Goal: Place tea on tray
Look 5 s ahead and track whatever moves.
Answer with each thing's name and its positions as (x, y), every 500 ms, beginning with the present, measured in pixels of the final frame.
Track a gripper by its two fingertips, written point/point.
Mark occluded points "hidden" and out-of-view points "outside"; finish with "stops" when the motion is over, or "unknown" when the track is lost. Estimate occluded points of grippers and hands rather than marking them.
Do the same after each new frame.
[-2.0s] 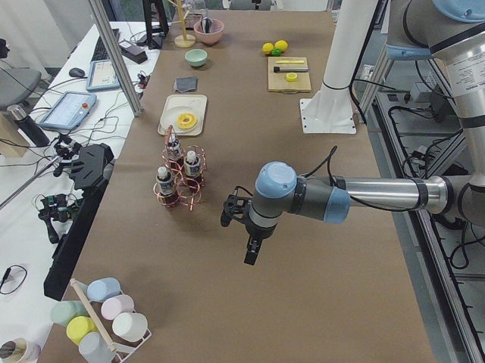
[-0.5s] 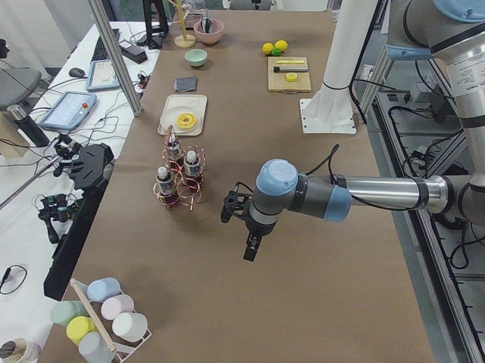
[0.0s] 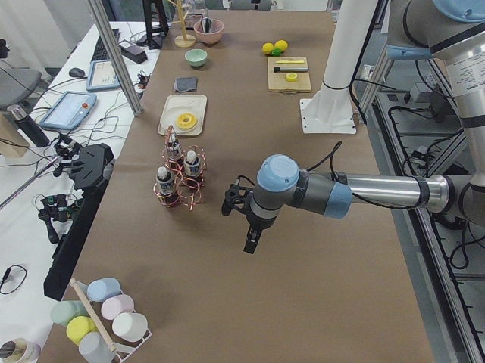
robot's left gripper: (248, 249)/(256, 224) (251, 247)/(259, 221) (251, 246)/(259, 220) (251, 246)/(258, 220) (248, 242)/(255, 216) (247, 241)/(253, 215) (237, 227)/(243, 202) (224, 205)/(229, 182) (207, 184)/(213, 163) (195, 161)/(201, 143) (188, 161)/(194, 144)

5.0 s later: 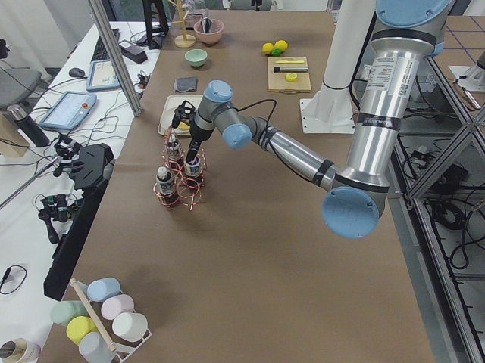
tea bottle with white cap: (193, 171) (193, 171) (193, 171) (194, 166) (196, 149) (198, 132) (206, 118) (227, 110) (248, 102) (252, 101) (253, 101)
robot's left gripper: (188, 161)/(194, 144) (187, 162)/(192, 148) (187, 162)/(190, 152) (188, 161)/(190, 155) (186, 154)/(188, 148) (174, 120)/(176, 114) (197, 98)/(197, 92) (225, 85)/(224, 81) (245, 88)/(243, 84) (247, 88)/(246, 84) (249, 90)/(247, 82)

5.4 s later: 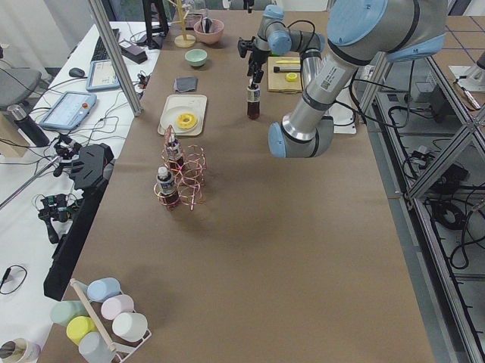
tea bottle with white cap: (254, 101) (254, 101) (254, 101) (254, 101) (254, 101) (254, 101) (250, 98) (245, 95) (228, 91) (199, 88) (185, 87)
robot's left gripper: (252, 88)/(249, 78) (239, 100)/(238, 89) (218, 134)/(222, 120) (212, 169)/(219, 152) (216, 185)/(223, 167) (222, 194)/(230, 175) (224, 196)/(232, 177) (224, 198)/(233, 179) (232, 207)/(240, 187) stops
robot's right gripper: (248, 15)/(244, 12) (238, 30)/(235, 28) (245, 61)/(244, 57) (256, 76)/(256, 69) (256, 86)/(256, 77) (256, 90)/(256, 81) (255, 91)/(255, 86) (252, 88)/(252, 84) (231, 75)/(232, 71) (192, 75)/(194, 71) (181, 75)/(182, 71)

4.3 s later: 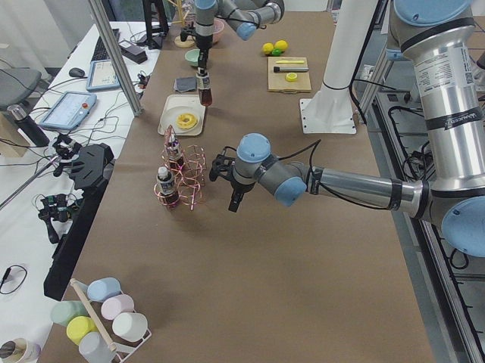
tea bottle with white cap: (205, 88) (186, 86) stops
robot's left gripper: (233, 208)/(241, 187) (233, 208)/(241, 187) (232, 207)/(240, 186) (232, 206)/(239, 185) (231, 205)/(239, 184) (230, 205)/(237, 184) (231, 212)/(238, 191) (228, 228)/(235, 206) (229, 246)/(234, 221) (234, 265)/(240, 237) (237, 272)/(243, 244)
robot's right gripper: (203, 75)/(205, 71) (182, 74)/(184, 70) (180, 76)/(181, 72) (182, 78)/(183, 75) (183, 80)/(184, 75) (188, 69)/(190, 61) (207, 48)/(208, 41) (222, 28)/(219, 22) (238, 18)/(234, 12) (246, 13)/(242, 7) (248, 11)/(244, 5)

